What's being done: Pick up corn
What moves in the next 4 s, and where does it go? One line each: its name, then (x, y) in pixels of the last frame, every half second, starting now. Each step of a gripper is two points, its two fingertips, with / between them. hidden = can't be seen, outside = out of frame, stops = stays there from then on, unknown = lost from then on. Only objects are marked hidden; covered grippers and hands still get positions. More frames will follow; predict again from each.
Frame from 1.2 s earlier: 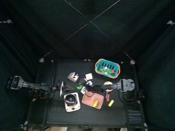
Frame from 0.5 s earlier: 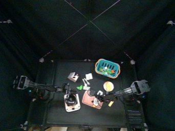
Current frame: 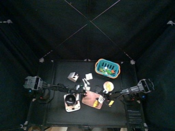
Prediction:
robot's left gripper: (88, 93)/(88, 99) (92, 99)/(92, 105) (94, 99)/(95, 105) (95, 101)/(96, 107) (95, 102)/(96, 108) (96, 102)/(97, 108) (95, 102)/(96, 108) stops
robot's right gripper: (97, 96)/(100, 92) (100, 91)/(104, 87) (101, 90)/(105, 87) stops

